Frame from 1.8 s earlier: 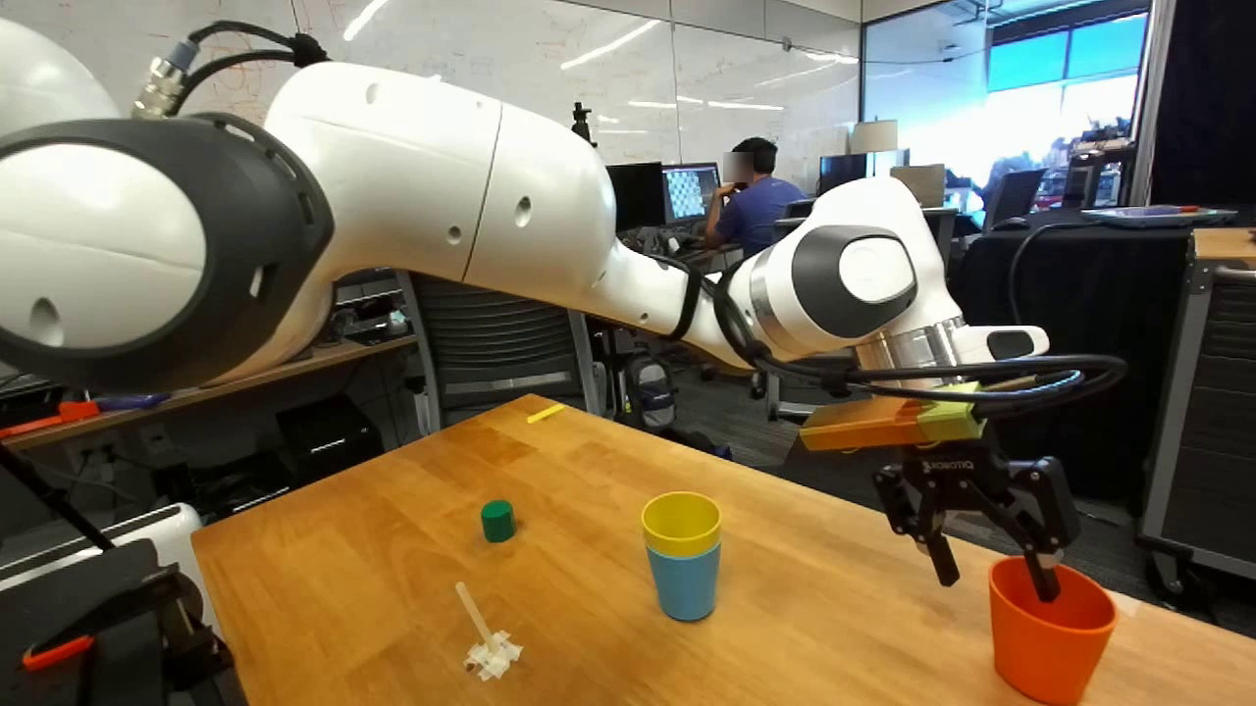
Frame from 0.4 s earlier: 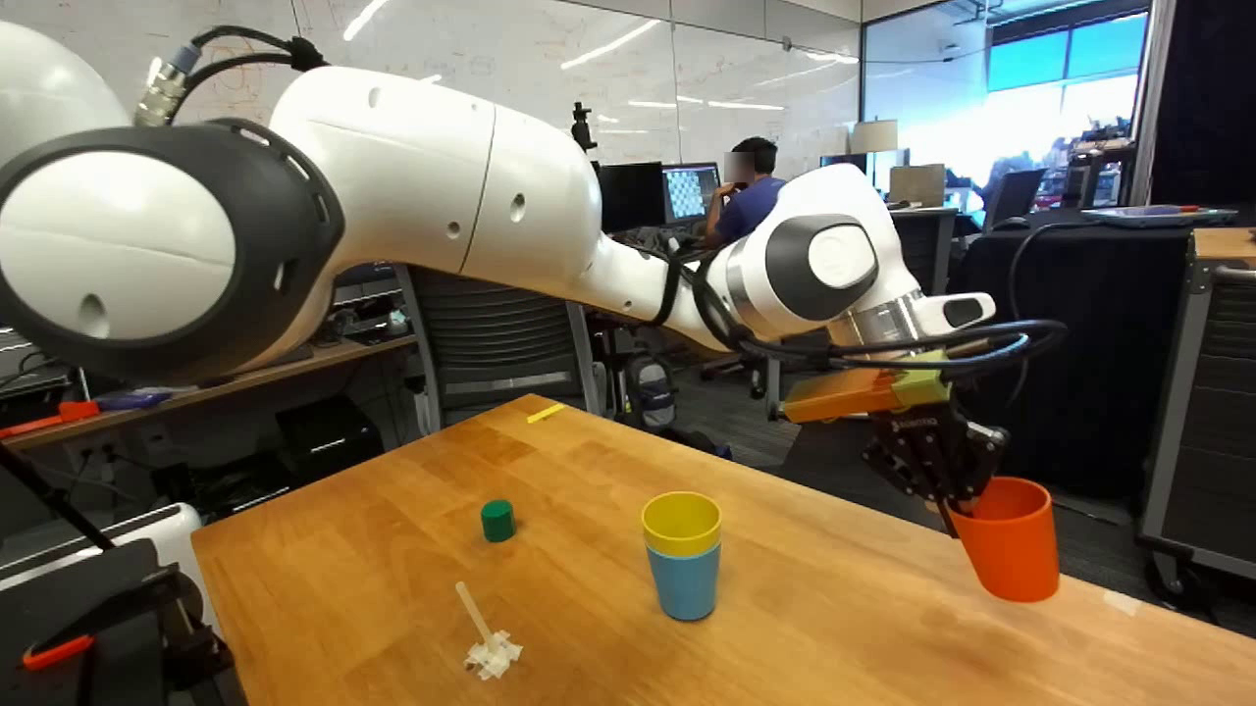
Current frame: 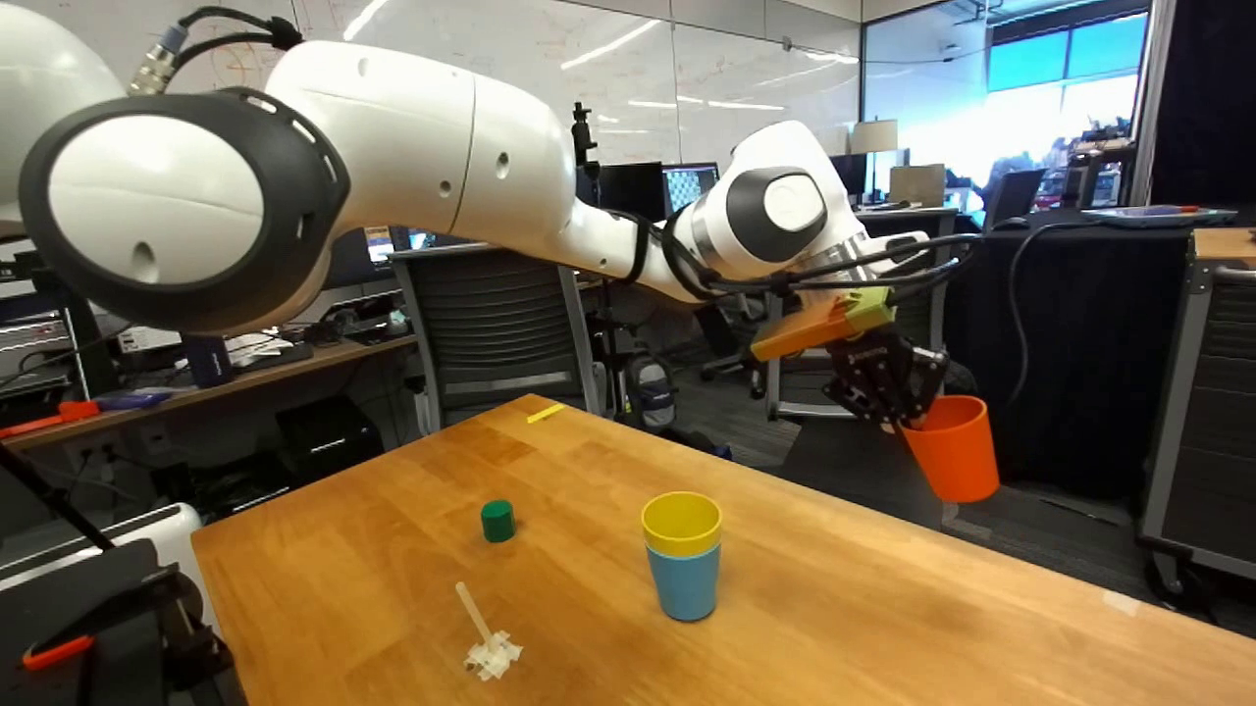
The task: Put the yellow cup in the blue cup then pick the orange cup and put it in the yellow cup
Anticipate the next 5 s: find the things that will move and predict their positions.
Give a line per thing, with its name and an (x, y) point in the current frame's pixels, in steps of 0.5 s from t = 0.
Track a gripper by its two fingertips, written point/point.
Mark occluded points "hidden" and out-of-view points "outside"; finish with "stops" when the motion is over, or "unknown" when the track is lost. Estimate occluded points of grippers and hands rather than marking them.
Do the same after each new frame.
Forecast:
orange cup: (952, 447) (876, 387) (834, 367) (816, 362) (798, 357) (782, 355) (789, 376) (783, 393) (766, 401) (753, 403) (743, 433)
gripper: (924, 452)/(919, 452) (856, 391)/(852, 392) (816, 374)/(813, 375) (790, 368)/(787, 369) (765, 365)/(762, 367) (765, 359)/(762, 360) (775, 378)/(772, 379) (770, 392)/(767, 392) (751, 397)/(749, 397) (738, 396)/(735, 396) (726, 439)/(724, 439)

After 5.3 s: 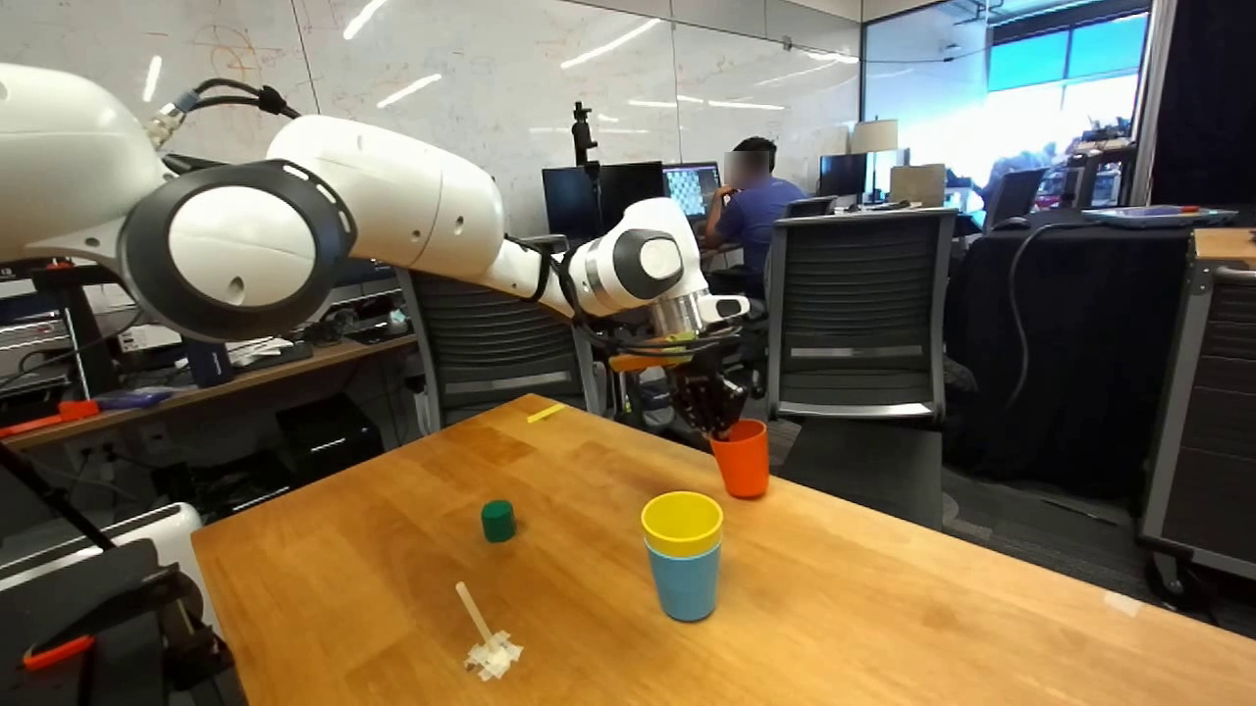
orange cup: (740, 457) (740, 457) (739, 457) (737, 457) (736, 457) (732, 460) (729, 462) (734, 465) (729, 461) (720, 458) (708, 452)
gripper: (725, 454)/(723, 454) (726, 454)/(723, 454) (726, 464)/(718, 464) (726, 465)/(718, 464) (726, 465)/(718, 464) (726, 465)/(718, 464) (731, 477)/(697, 475) (737, 490)/(698, 487) (725, 482)/(714, 482) (713, 476)/(711, 476) (699, 474)/(697, 474)

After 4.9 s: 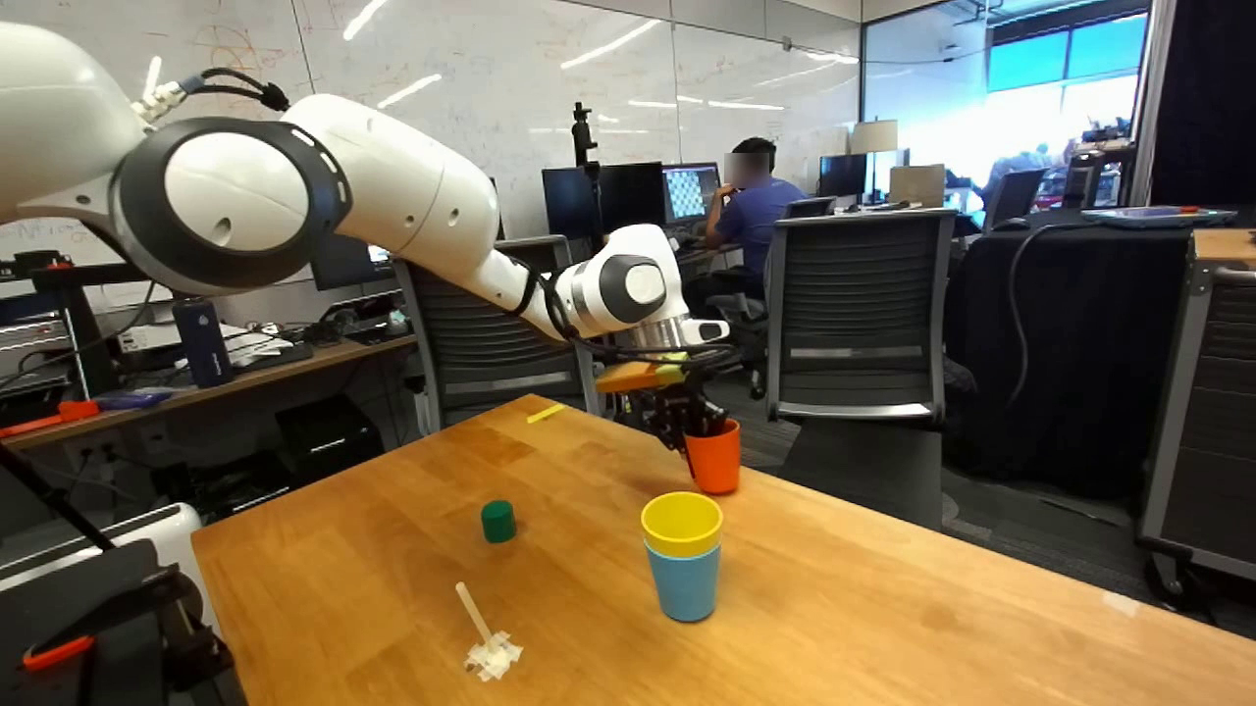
orange cup: (712, 455) (692, 445) (660, 422) (621, 375) (583, 326) (542, 368) (537, 459) (571, 475) (616, 463) (638, 470) (657, 480)
gripper: (703, 474)/(701, 474) (688, 469)/(685, 469) (655, 445)/(653, 446) (620, 401)/(618, 402) (588, 345)/(586, 347) (553, 381)/(551, 382) (542, 506)/(540, 506) (579, 502)/(576, 502) (616, 486)/(613, 485) (648, 476)/(645, 476) (658, 490)/(655, 490)

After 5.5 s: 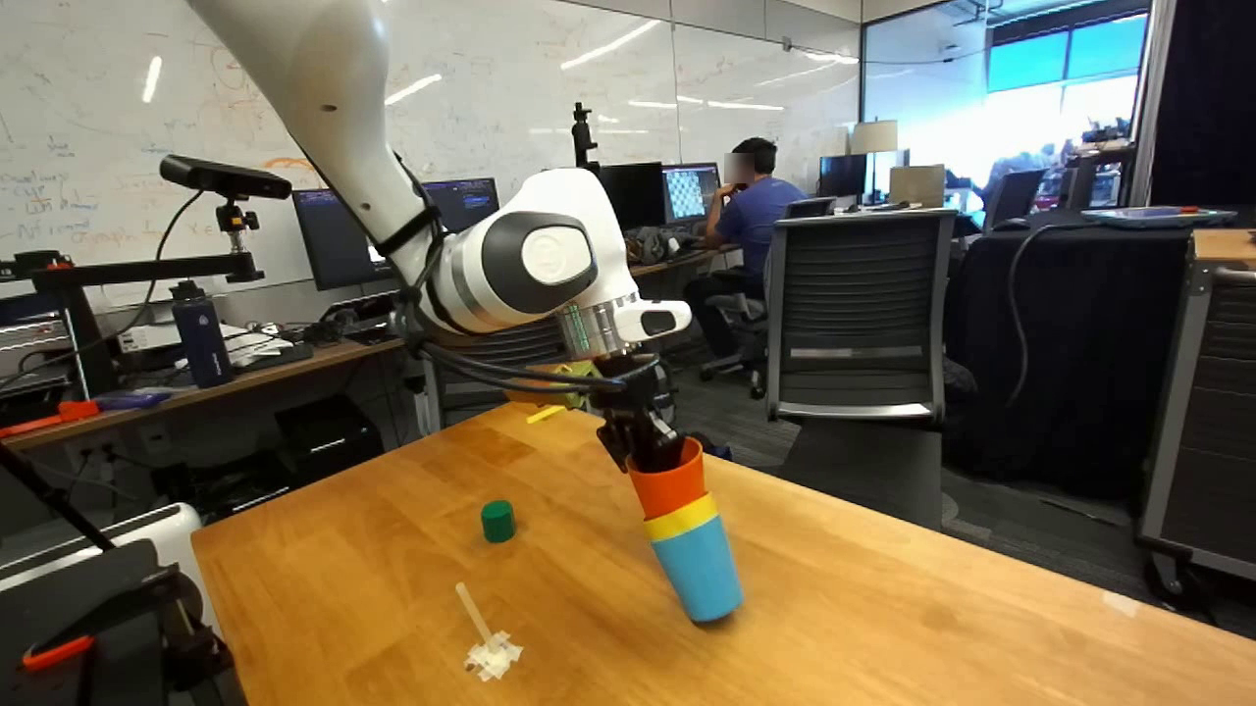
orange cup: (675, 490) (677, 490) (680, 496) (678, 527) (675, 560) (674, 553) (677, 534) (679, 522) (694, 532) (712, 544) (728, 553)
yellow cup: (693, 547) (695, 545) (701, 551) (700, 565) (694, 576) (691, 570) (688, 555) (688, 543) (702, 555) (718, 567) (731, 575)
blue cup: (699, 569) (701, 567) (708, 574) (711, 585) (710, 592) (705, 588) (698, 578) (694, 567) (708, 580) (722, 593) (731, 600)
gripper: (662, 508)/(659, 508) (665, 506)/(662, 506) (665, 512)/(662, 511) (672, 555)/(649, 542) (669, 574)/(620, 545) (668, 569)/(630, 547) (664, 540)/(654, 536) (664, 519)/(658, 516) (672, 526)/(667, 523) (702, 553)/(691, 545) (721, 557)/(678, 526)

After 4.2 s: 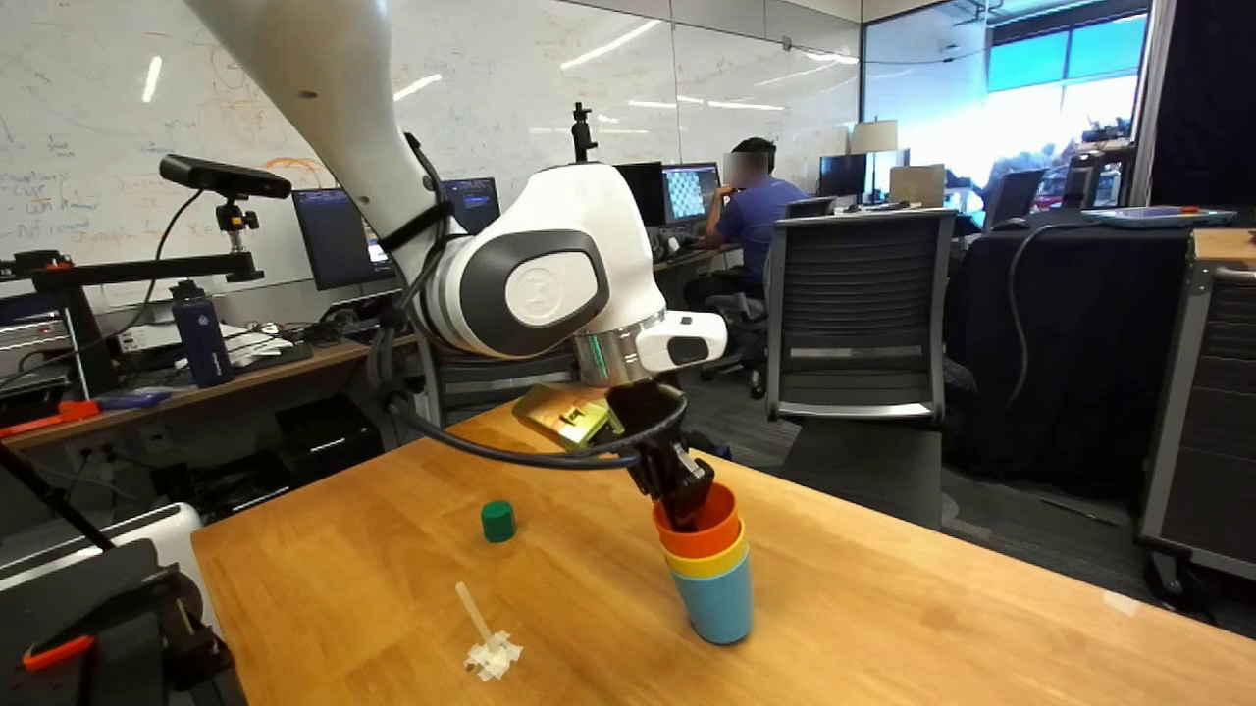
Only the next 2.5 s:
orange cup: (703, 539) (718, 548) (732, 555) stops
yellow cup: (710, 563) (723, 570) (734, 577) stops
gripper: (684, 537)/(679, 534) (712, 558)/(687, 539) (725, 554)/(671, 517) (712, 509)/(657, 482) (694, 408)/(639, 408) (671, 380)/(618, 388)

